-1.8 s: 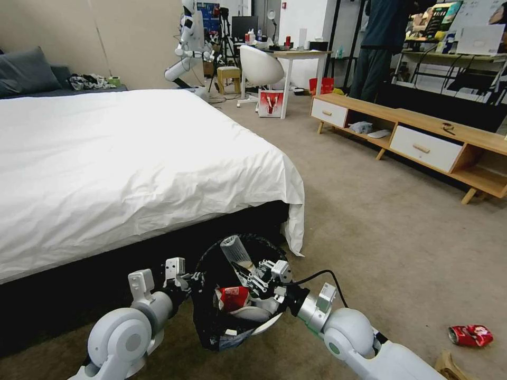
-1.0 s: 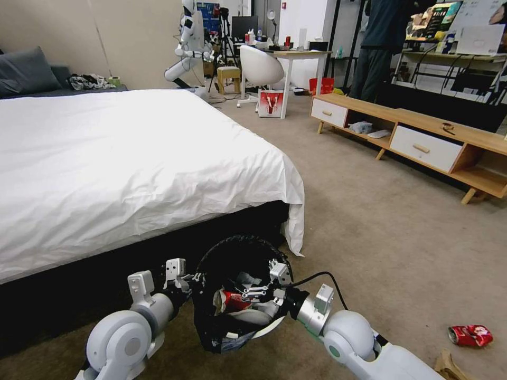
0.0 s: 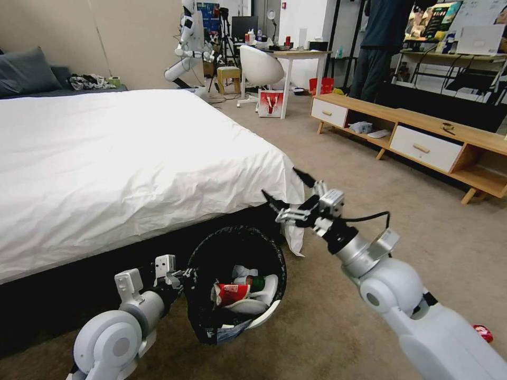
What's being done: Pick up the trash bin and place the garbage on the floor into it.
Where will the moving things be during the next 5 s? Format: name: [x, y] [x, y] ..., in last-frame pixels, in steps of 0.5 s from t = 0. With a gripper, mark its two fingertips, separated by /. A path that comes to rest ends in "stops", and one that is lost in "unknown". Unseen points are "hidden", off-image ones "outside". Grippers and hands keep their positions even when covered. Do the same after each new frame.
trash bin with black liner: [236, 283] [231, 283] [228, 279] [225, 275] stops
clear plastic bottle with green label: [250, 283] [246, 283] [244, 279] [241, 275] stops
robot's left gripper: [200, 266]/[201, 266] [195, 266]/[196, 265] [191, 262]/[192, 261] [189, 260]/[190, 260] [188, 260]/[189, 259] [188, 257]/[188, 257] [188, 258]/[189, 258] [188, 259]/[189, 259] stops
robot's right gripper: [298, 168]/[267, 190] [326, 163]/[293, 180] [385, 209]/[349, 212] [411, 206]/[372, 209] [462, 241]/[418, 241] [472, 267]/[428, 257] [473, 310]/[432, 287] [474, 313]/[435, 288] [476, 314]/[441, 288] [482, 318]/[447, 292] [486, 326]/[452, 299]

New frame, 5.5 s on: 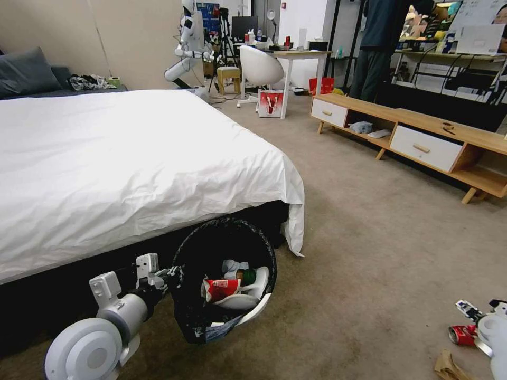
robot's right gripper: [496, 334]/[461, 305] outside/[476, 319] [502, 354]/[468, 323] [491, 360]/[459, 330] [479, 356]/[449, 328] [472, 351]/[442, 323] [487, 370]/[456, 337] outside/[475, 352] outside/[475, 355] outside/[487, 352] outside/[483, 333]

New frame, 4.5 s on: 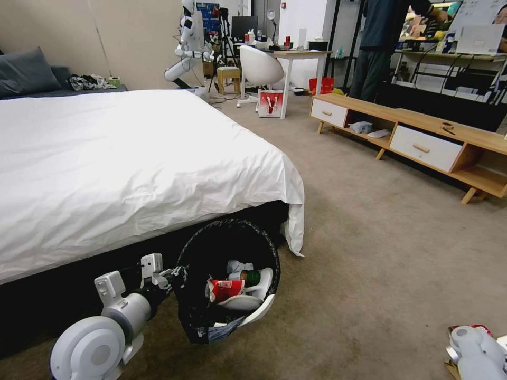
brown paper bag: [461, 370] [462, 370] [462, 370] [462, 370] [462, 370] [462, 370] [462, 370] [462, 369] [463, 367] [463, 364] [462, 345]
robot's right gripper: outside/[487, 352] outside/[483, 333] outside/[494, 331] outside/[480, 352] [474, 356]/[440, 361] [467, 364]/[433, 369] [480, 369]/[444, 371] [486, 374]/[449, 373] [480, 375]/[452, 374] [472, 375]/[466, 375] [461, 343]/[461, 343]

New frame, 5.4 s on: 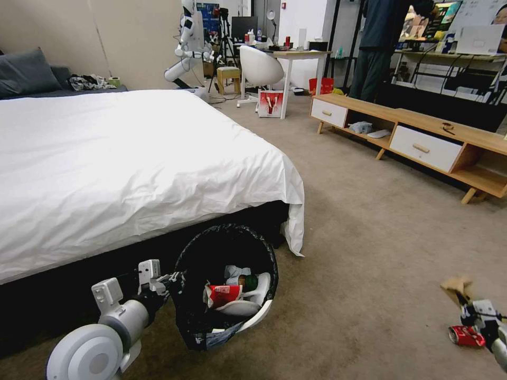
trash bin with black liner: [226, 285] [229, 287] [232, 289] [246, 295] [270, 307] [282, 309] [279, 305] [273, 301] [274, 295] [271, 295] [269, 297]
clear plastic bottle with green label: [242, 282] [244, 284] [246, 287] [258, 296] [280, 308] [292, 310] hidden hidden hidden hidden hidden
brown paper bag: [459, 294] [414, 219] [338, 220] [296, 245] [289, 263] [294, 270] [291, 276] [287, 281] [284, 288] [286, 281] [276, 280]
robot's left gripper: [188, 268]/[189, 268] [192, 268]/[193, 268] [195, 270]/[196, 269] [213, 274]/[214, 273] [235, 282]/[236, 282] [250, 283]/[250, 283] [245, 281]/[246, 281] [240, 278]/[241, 278] [239, 275]/[240, 275] [237, 275]/[238, 275] [235, 276]/[236, 276]
robot's right gripper: [460, 295]/[460, 295] [414, 224]/[414, 224] [324, 222]/[324, 222] [287, 254]/[286, 254] [285, 268]/[285, 269] [286, 277]/[286, 277] [289, 281]/[286, 285] [298, 269]/[282, 292] [304, 270]/[285, 301] [299, 283]/[279, 310] [292, 280]/[272, 305]

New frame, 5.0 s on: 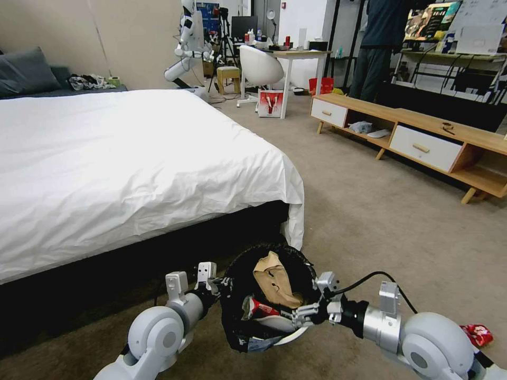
trash bin with black liner: [269, 297] [259, 287] [249, 278] [246, 274] [243, 272] [241, 268] stops
brown paper bag: [276, 280] [269, 271] [261, 262] [256, 258] [253, 255] [251, 252] stops
robot's left gripper: [235, 276]/[236, 276] [224, 268]/[225, 268] [212, 257]/[213, 257] [205, 251]/[206, 251] [204, 251]/[204, 251] stops
robot's right gripper: [292, 280]/[272, 305] [326, 207]/[299, 233] [393, 201]/[354, 208] [411, 219]/[370, 221] [408, 220]/[368, 222] stops

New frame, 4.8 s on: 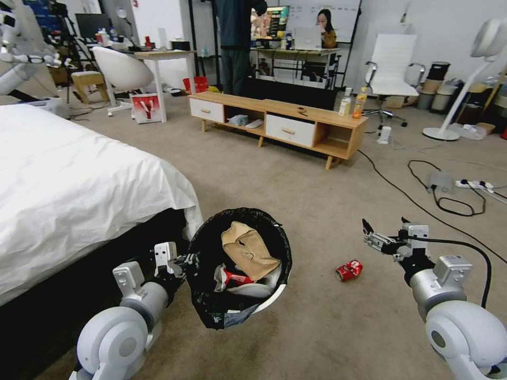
brown paper bag: [250, 251] [249, 250] [247, 249] [247, 249] [247, 249] [242, 251] [239, 252] stops
robot's right gripper: [404, 221]/[364, 222] [403, 220]/[363, 222] [398, 222]/[359, 225] [398, 223]/[359, 225] [400, 222]/[361, 225] [405, 223]/[365, 225] [407, 283]/[368, 269] [399, 318]/[363, 302] [390, 346]/[358, 326] [382, 349]/[353, 329] [381, 344]/[354, 323]

